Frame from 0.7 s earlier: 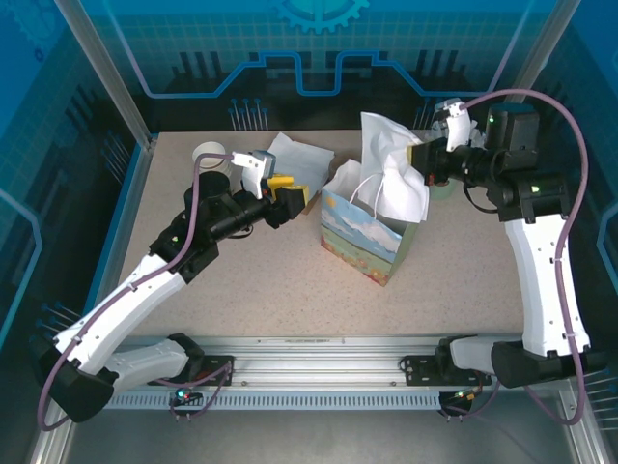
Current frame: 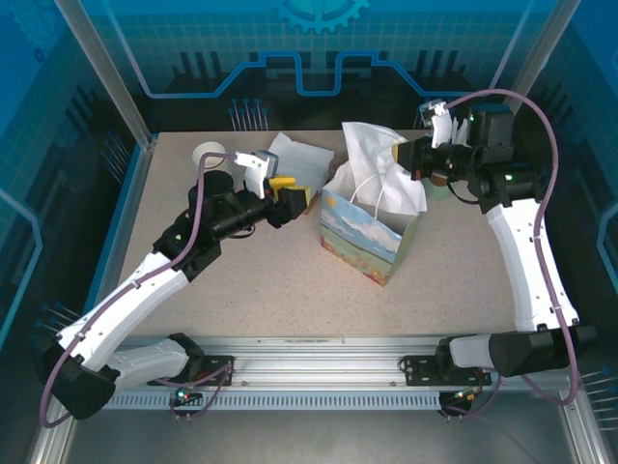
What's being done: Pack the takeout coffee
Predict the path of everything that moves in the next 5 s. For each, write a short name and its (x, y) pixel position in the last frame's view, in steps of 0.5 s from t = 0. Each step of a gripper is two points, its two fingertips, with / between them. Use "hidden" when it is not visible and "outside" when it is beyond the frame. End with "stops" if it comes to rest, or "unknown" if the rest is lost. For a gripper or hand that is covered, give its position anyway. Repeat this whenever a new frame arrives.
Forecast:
white paper napkin: (383, 169) (376, 175) (372, 182) (379, 196) stops
robot's left gripper: (295, 181)/(310, 189) (295, 183)/(310, 191) (295, 184)/(310, 192) (296, 186)/(311, 194) (289, 189)/(306, 197) (194, 214)/(228, 206) (186, 218)/(219, 209) (198, 221)/(230, 218) stops
robot's right gripper: (394, 149)/(394, 149) (386, 150)/(386, 150) (397, 165)/(399, 164) (405, 175)/(418, 172) (407, 179)/(425, 175) (450, 202)/(488, 209) (426, 220)/(459, 226) (417, 216)/(450, 220) (412, 212)/(445, 213) (407, 215)/(440, 215) (407, 215)/(440, 215)

